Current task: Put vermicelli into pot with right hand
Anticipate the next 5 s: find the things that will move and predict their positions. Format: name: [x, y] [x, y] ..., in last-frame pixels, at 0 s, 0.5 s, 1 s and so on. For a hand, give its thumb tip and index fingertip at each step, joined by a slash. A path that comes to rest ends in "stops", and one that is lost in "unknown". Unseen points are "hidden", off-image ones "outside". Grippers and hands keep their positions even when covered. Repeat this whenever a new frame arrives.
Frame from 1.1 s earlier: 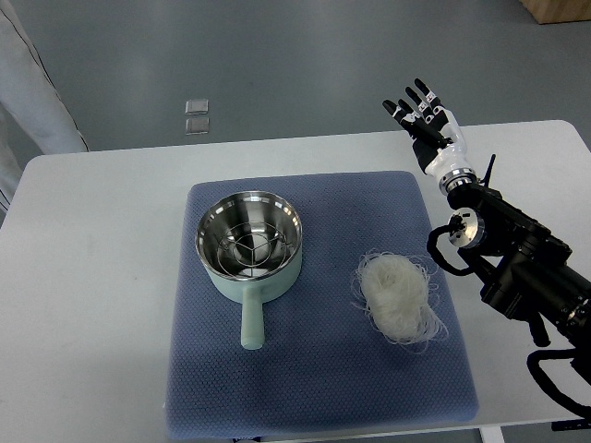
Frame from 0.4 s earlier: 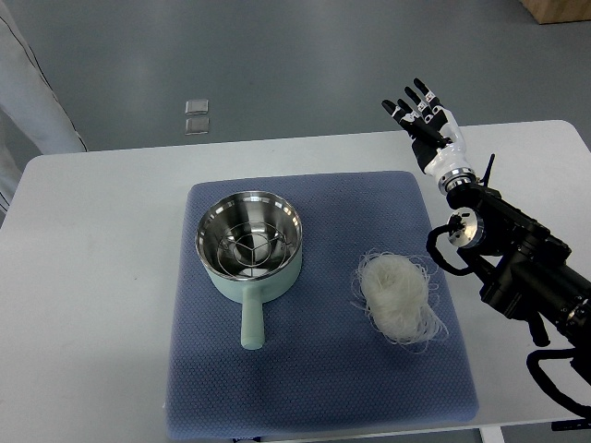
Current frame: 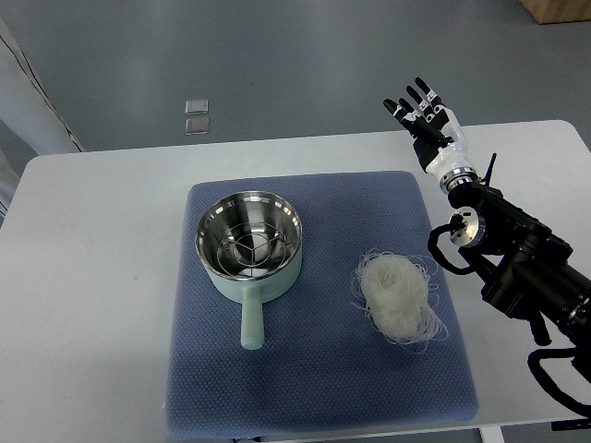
white vermicelli bundle: [397, 297] [397, 297] [397, 297] [397, 297] [397, 297] [397, 297] [396, 299] [394, 302] [391, 306] [389, 307] [373, 269]
right robot hand: [387, 102]/[418, 79] [387, 100]/[418, 77] [373, 92]/[401, 51] [382, 128]/[388, 80] [411, 196]/[381, 155] [440, 263]/[374, 231] [439, 300]/[367, 269] [425, 319]/[356, 290] [407, 324]/[345, 300] [396, 313]/[353, 303] [379, 267]/[338, 249]

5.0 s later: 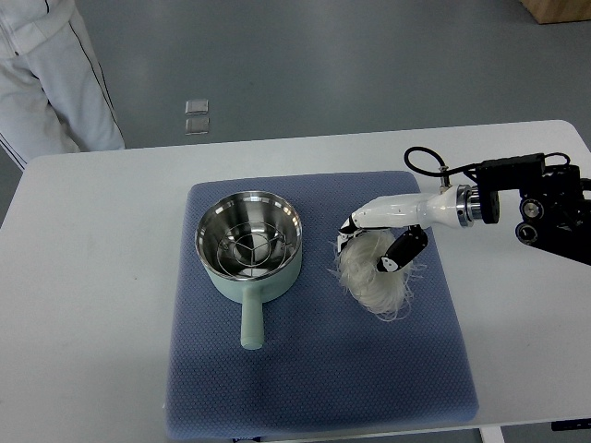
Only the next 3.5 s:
white vermicelli bundle: [374, 269] [323, 218] [282, 196] [258, 221] [239, 242] stops
right robot hand: [380, 268]/[339, 250] [329, 213]/[287, 193] [289, 189]/[242, 161] [263, 212]/[210, 168] [249, 227]/[192, 170] [285, 208]/[232, 152] [279, 135]/[265, 60] [357, 98]/[382, 66]

